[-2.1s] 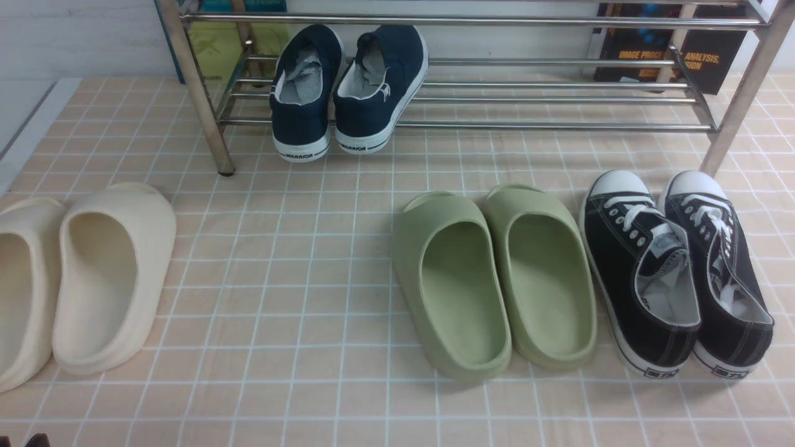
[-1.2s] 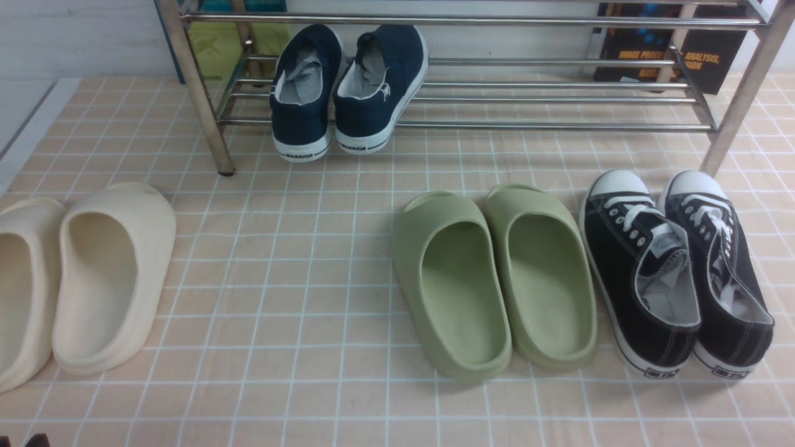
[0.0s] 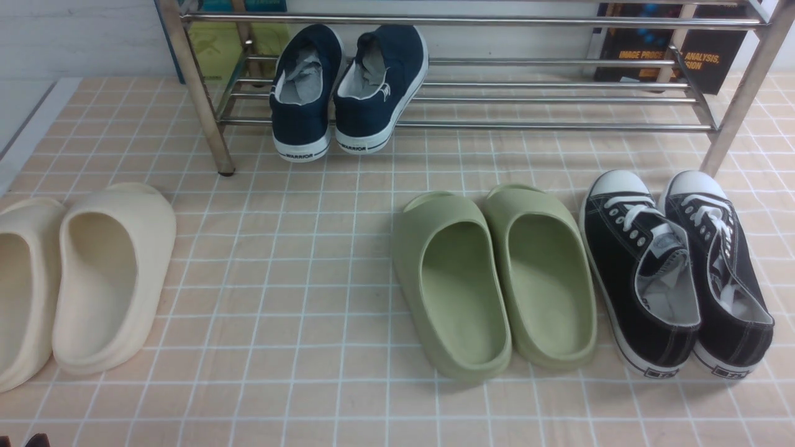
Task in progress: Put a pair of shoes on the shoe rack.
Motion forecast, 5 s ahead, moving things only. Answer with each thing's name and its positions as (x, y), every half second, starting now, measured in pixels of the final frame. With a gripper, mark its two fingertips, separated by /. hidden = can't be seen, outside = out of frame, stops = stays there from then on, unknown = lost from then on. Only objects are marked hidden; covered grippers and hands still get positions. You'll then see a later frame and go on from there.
black lace-up sneaker: (640, 273) (640, 273) (640, 273) (640, 273) (640, 273) (640, 273) (640, 273) (631, 249) (607, 188) (584, 127) (580, 95)
robot's right gripper: outside outside outside outside outside (724, 291)/(728, 290) (614, 321)/(662, 301) (633, 323)/(635, 322) (633, 213)/(635, 212) (589, 150)/(591, 149) (580, 130)/(581, 129)

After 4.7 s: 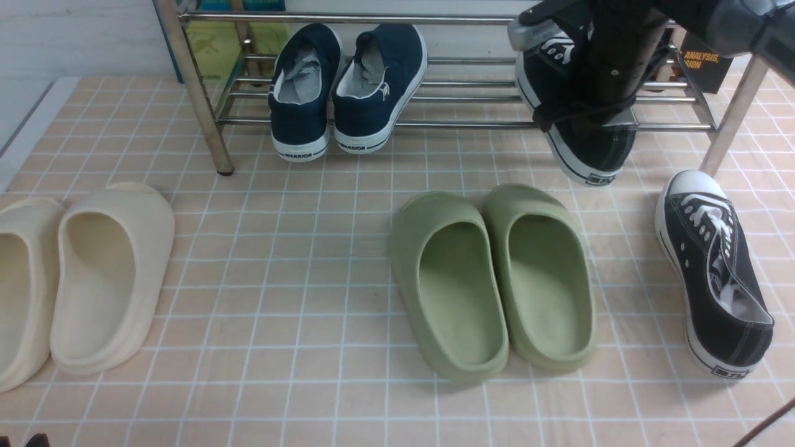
black lace-up sneaker: (575, 103) (584, 89) (577, 90) (575, 91) (575, 91) (570, 86) (562, 86) stops
black lace-up sneaker: (715, 273) (715, 273) (715, 273) (715, 273) (715, 273) (715, 273) (715, 273) (715, 273) (721, 255) (732, 216) (743, 176)
robot's right gripper: (579, 132)/(580, 132) (579, 114)/(581, 113) (569, 104)/(581, 98) (612, 46)/(643, 31) (635, 172)/(635, 172) (598, 143)/(598, 143) (592, 130)/(599, 128) (668, 136)/(725, 119) (690, 317)/(742, 305) (696, 330)/(716, 325) (736, 237)/(739, 236)

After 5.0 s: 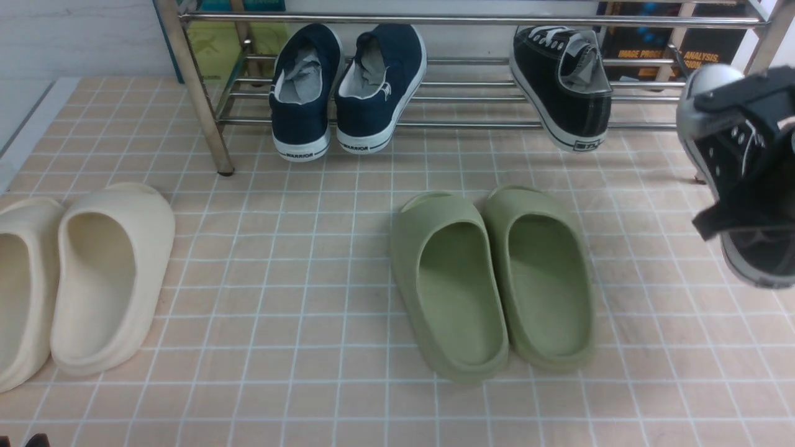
black lace-up sneaker: (743, 176) (696, 139) (658, 106) (640, 83) (634, 92) stops
robot's right gripper: (736, 237)/(739, 236) (679, 176)/(681, 175) (646, 146)/(647, 145) (623, 114)/(625, 113) (628, 110)/(658, 91) (704, 79)/(708, 77) outside outside outside outside outside

